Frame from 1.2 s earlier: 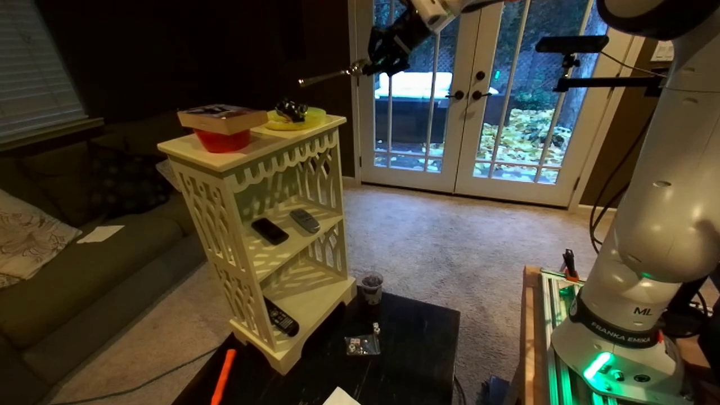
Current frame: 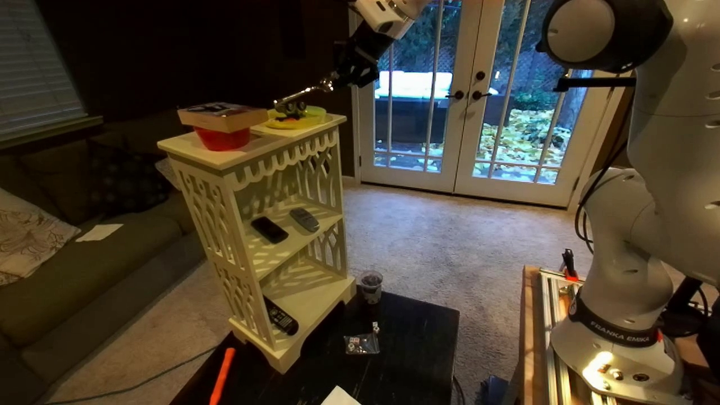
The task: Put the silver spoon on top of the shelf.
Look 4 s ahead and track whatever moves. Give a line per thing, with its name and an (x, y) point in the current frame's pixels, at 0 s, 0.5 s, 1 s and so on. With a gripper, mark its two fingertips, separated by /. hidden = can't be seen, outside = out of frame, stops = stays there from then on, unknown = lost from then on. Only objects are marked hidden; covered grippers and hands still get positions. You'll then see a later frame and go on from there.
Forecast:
silver spoon: (305, 92) (294, 104) (286, 113) (284, 115) (282, 117) stops
gripper: (336, 87)/(339, 89) (325, 97)/(328, 99) (315, 115)/(319, 117) (314, 118)/(317, 120) (308, 115)/(311, 117) (310, 104)/(313, 107) stops

